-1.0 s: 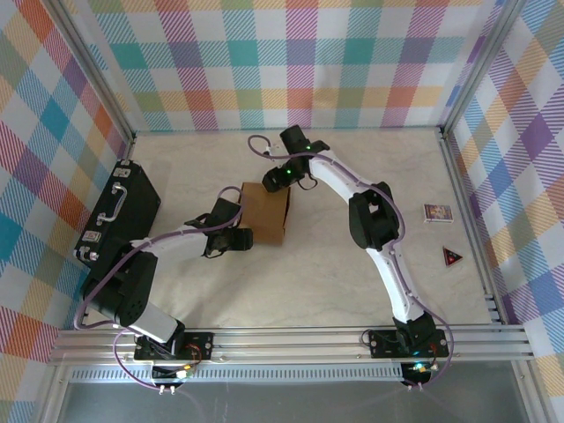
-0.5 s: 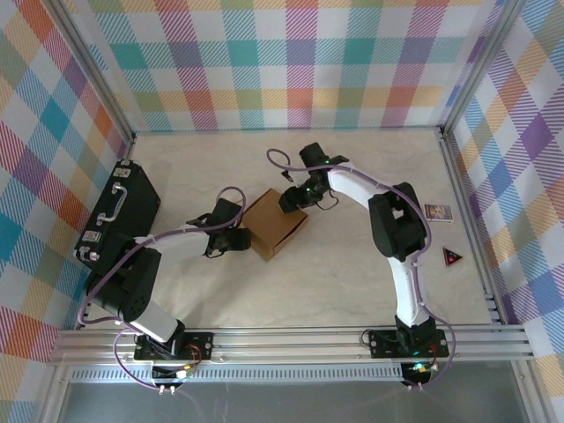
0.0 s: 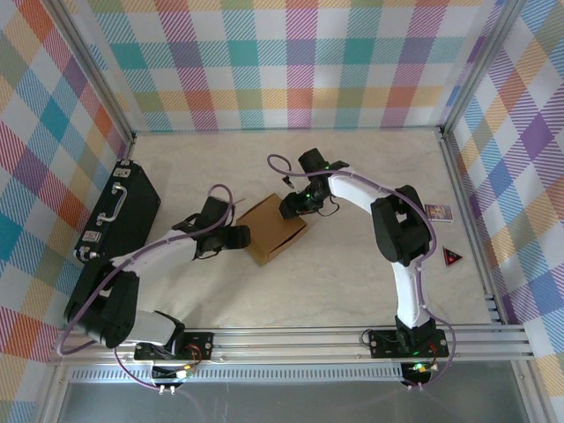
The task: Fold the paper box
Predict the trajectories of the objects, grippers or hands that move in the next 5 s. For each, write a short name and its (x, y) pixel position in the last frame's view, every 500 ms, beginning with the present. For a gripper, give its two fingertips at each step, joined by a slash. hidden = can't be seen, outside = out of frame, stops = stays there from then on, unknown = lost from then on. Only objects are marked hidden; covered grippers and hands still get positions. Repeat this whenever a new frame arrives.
robot's left gripper: (226, 237)/(244, 236) (246, 266)/(247, 266) (257, 263)/(257, 263) (264, 260)/(264, 260) (255, 261)/(258, 260) (226, 238)/(229, 237) (232, 238)/(232, 238) (236, 233)/(236, 233) (237, 233)/(237, 233) (236, 234)/(236, 234) (233, 239)/(233, 239)
robot's right gripper: (283, 217)/(294, 215) (283, 217)/(294, 215) (282, 218)/(293, 216) (285, 216)/(294, 216) (285, 219)/(295, 219) (287, 222)/(300, 222) (282, 196)/(295, 196) (277, 209)/(287, 209) (273, 210)/(282, 211) (275, 210)/(285, 210) (286, 214)/(301, 214)

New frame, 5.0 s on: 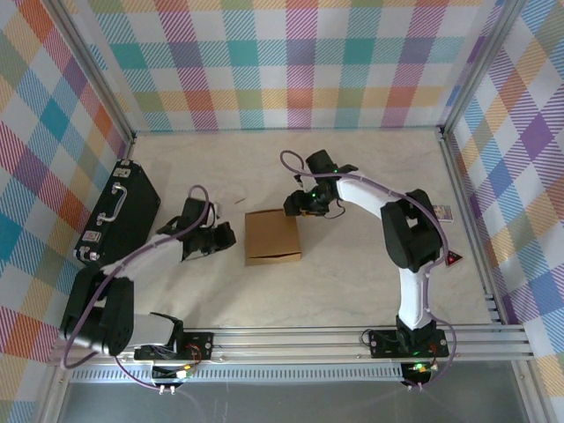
robot's left gripper: (233, 239)/(234, 239) (235, 260)/(235, 260) (239, 261)/(239, 261) (248, 263)/(248, 262) (249, 263)/(249, 262) (242, 259)/(242, 259) (222, 254)/(236, 252) (179, 219)/(212, 215) (176, 218)/(204, 215) (179, 207)/(208, 205) (180, 207)/(209, 205)
robot's right gripper: (287, 215)/(301, 215) (295, 234)/(308, 235) (288, 241)/(300, 242) (287, 239)/(299, 241) (284, 234)/(295, 236) (281, 238)/(295, 238) (291, 227)/(310, 226) (341, 206)/(373, 199) (374, 208)/(404, 208) (376, 202)/(406, 204) (375, 202)/(405, 203)

